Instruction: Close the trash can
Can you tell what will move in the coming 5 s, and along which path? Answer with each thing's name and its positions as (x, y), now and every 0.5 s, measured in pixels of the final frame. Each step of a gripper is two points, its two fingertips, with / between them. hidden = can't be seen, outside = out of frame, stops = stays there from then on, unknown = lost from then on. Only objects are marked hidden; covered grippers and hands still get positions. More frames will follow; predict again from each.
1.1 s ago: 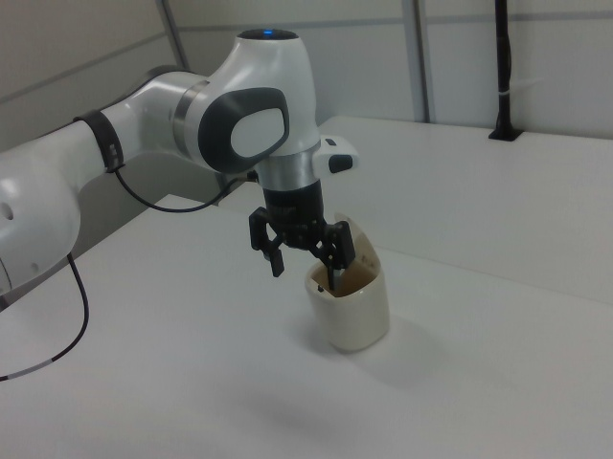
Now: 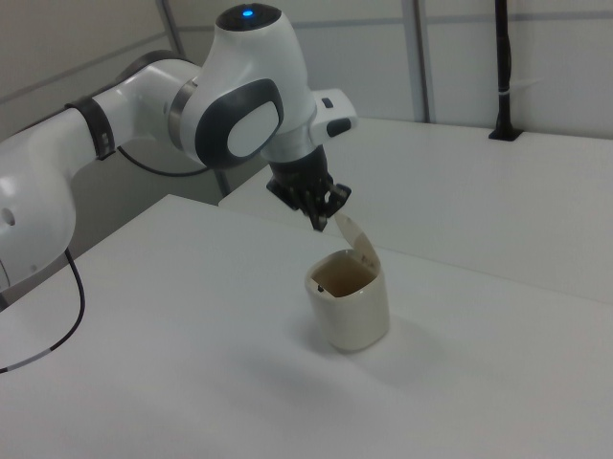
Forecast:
cream trash can lid: (357, 243) (357, 243) (354, 247) (348, 257) (343, 266) (343, 269) stops
gripper: (322, 227)/(322, 227) (337, 182)/(337, 182) (349, 201)/(348, 200) (338, 237)/(337, 237) (326, 267)/(326, 267) (326, 281)/(326, 281) (327, 286)/(327, 286) (330, 286)/(326, 285) (327, 266)/(305, 262) (324, 277)/(287, 272) (324, 279)/(278, 270)

